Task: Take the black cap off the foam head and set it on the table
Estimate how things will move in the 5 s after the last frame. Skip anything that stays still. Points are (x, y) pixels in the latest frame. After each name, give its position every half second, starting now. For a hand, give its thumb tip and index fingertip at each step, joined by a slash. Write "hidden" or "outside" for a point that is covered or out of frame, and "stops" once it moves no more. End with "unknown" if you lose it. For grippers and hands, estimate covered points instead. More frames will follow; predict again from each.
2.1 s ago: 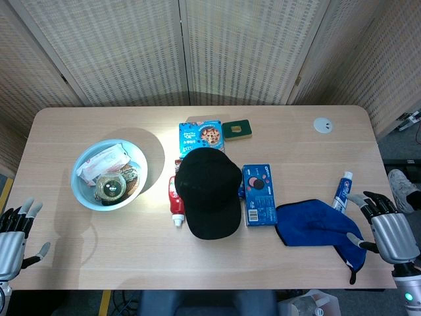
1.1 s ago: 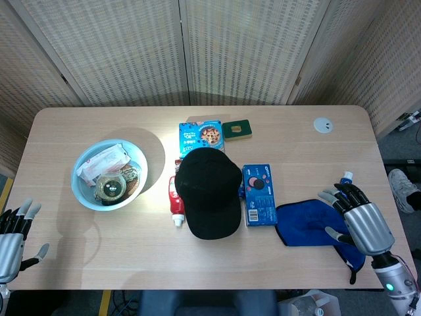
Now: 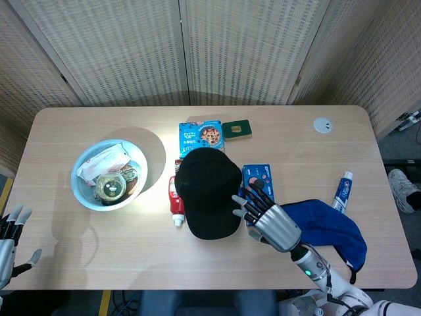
black baseball cap: (209, 192) (209, 192) (209, 192) (207, 191) (205, 189) (207, 188) (207, 186) (207, 184) (207, 176) (201, 163) (191, 149)
right robot hand: (249, 232)/(234, 211) (237, 234)/(219, 216) (226, 233)/(208, 219) (219, 231)/(201, 218) (216, 228)/(200, 218) (216, 224)/(209, 220) (216, 218)/(210, 213) (215, 211)/(210, 205) (218, 194)/(212, 186) (218, 172)/(212, 164) (210, 155)/(203, 146)

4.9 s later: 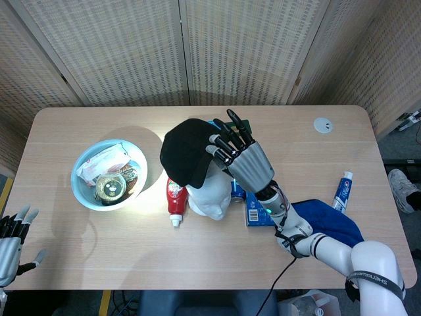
black baseball cap: (194, 152) (178, 139) (195, 115) (227, 116) (245, 128) (249, 140) (255, 152) (259, 163) (261, 171) (264, 179) (268, 184)
left robot hand: (45, 250)/(38, 210) (43, 251)/(36, 211) (43, 251)/(36, 211) (45, 251)/(38, 212) (47, 252)/(40, 213) (47, 254)/(40, 214) (49, 255)/(41, 216) (50, 255)/(44, 216) (50, 255)/(44, 217) stops
right robot hand: (214, 157)/(207, 149) (195, 144)/(187, 134) (214, 119)/(207, 110) (245, 116)/(241, 107) (262, 124)/(259, 115) (264, 138)/(261, 131) (267, 165)/(263, 156) (272, 184)/(267, 177) (272, 198)/(264, 178) (273, 216)/(258, 185) (281, 226)/(263, 192)

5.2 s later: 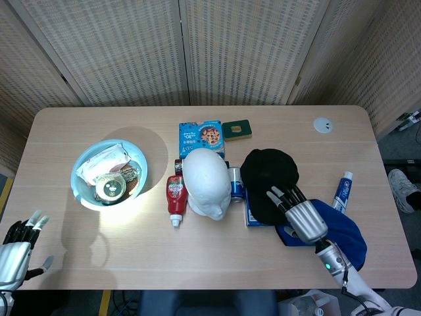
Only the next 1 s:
right robot hand: (285, 228)/(267, 192) (303, 227)/(291, 187) (336, 234)/(334, 189)

